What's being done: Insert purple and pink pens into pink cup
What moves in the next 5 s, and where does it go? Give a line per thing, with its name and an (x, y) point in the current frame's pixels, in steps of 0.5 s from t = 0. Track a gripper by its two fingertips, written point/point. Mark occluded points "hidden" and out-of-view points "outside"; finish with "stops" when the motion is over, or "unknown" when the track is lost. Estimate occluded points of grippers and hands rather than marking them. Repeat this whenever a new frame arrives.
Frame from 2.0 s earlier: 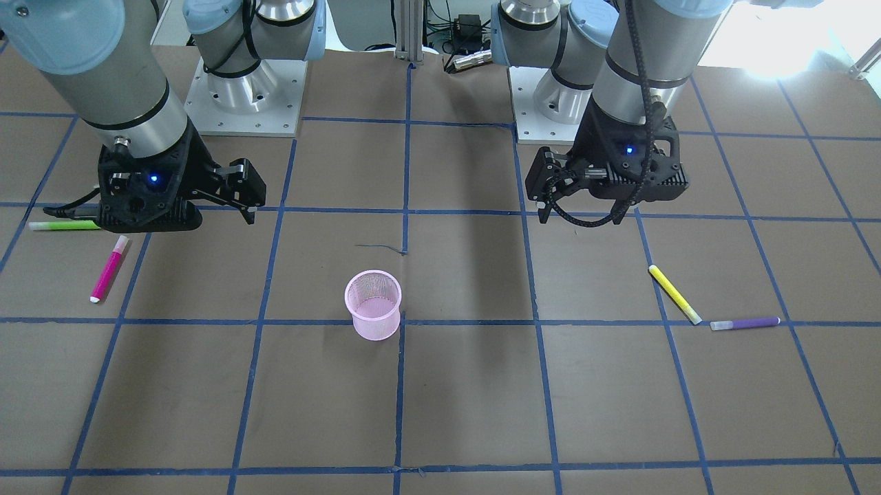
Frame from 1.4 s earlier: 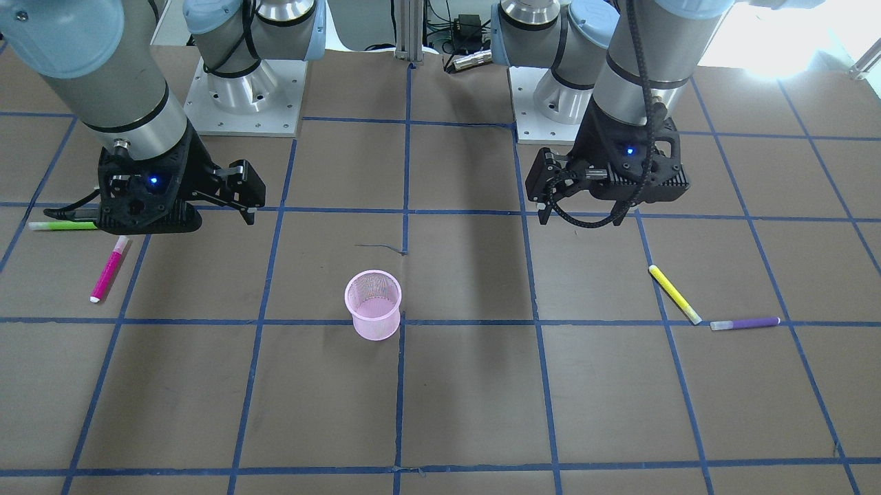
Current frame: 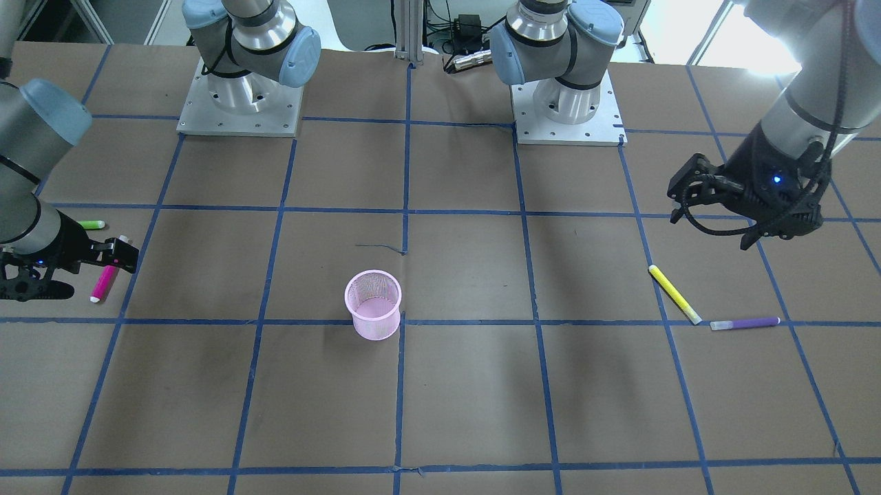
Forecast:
pink pen: (109, 268) (109, 268) (108, 268) (101, 270) (102, 271) (195, 270) (289, 270) (362, 274) (382, 289) (380, 297) (378, 302)
purple pen: (745, 325) (745, 325) (745, 325) (745, 325) (745, 325) (746, 325) (748, 326) (752, 324) (759, 317) (740, 300) (702, 284)
robot's left gripper: (739, 245)/(676, 221) (789, 283)/(742, 240) (796, 321)/(762, 275) (779, 334)/(751, 291) (763, 336)/(741, 297) (759, 340)/(741, 306) (754, 333)/(746, 319) (758, 328)/(753, 320) (771, 321)/(766, 312) (756, 304)/(750, 295) (706, 283)/(700, 273)
robot's right gripper: (132, 267)/(79, 268) (121, 275)/(71, 276) (121, 280)/(78, 281) (115, 283)/(91, 284) (95, 286)/(85, 286) (144, 302)/(133, 304) (285, 294)/(274, 299) (378, 285)/(367, 289) (392, 297)/(381, 301) (387, 300)/(376, 304) (387, 316)/(376, 319)

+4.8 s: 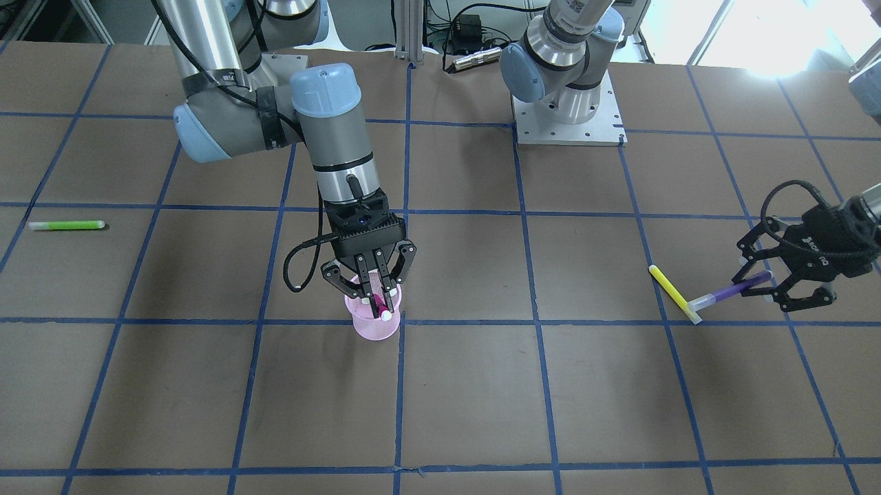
purple pen: (730, 292) (674, 276) (619, 260) (557, 256) (492, 258) (421, 262) (399, 266) (385, 270) (385, 275) (383, 281) (380, 287)
robot's left gripper: (736, 293)/(729, 284) (675, 273)/(669, 263) (627, 259)/(620, 250) (582, 250)/(575, 241) (510, 251)/(503, 243) (440, 256)/(434, 248) (405, 266)/(401, 258) (393, 270)/(390, 263) (394, 275)/(391, 268) (393, 279)/(389, 269) (407, 285)/(385, 244)
robot's right gripper: (387, 310)/(377, 313) (386, 316)/(374, 320) (387, 310)/(339, 321) (310, 287)/(247, 292) (275, 248)/(209, 248) (261, 219)/(193, 218) (255, 212)/(186, 212) (249, 213)/(180, 212) (249, 214)/(181, 213) (244, 216)/(176, 215) (236, 216)/(168, 213)

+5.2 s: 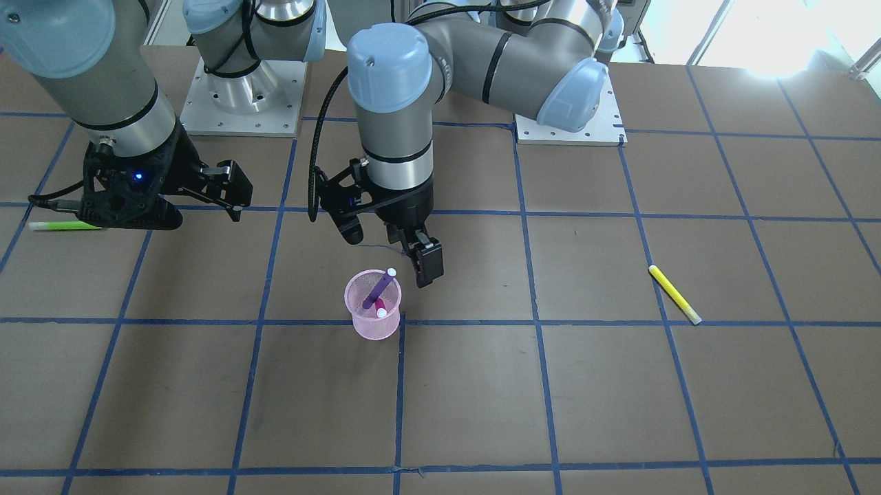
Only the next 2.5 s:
robot's left gripper: (425, 283)/(398, 242) (522, 259)/(474, 225) (627, 220)/(561, 202) (650, 196)/(581, 187) stops
robot's right gripper: (236, 216)/(168, 213) (242, 214)/(174, 212) (256, 209)/(189, 209) (257, 208)/(190, 209) (258, 210)/(191, 211) (257, 199)/(189, 200)

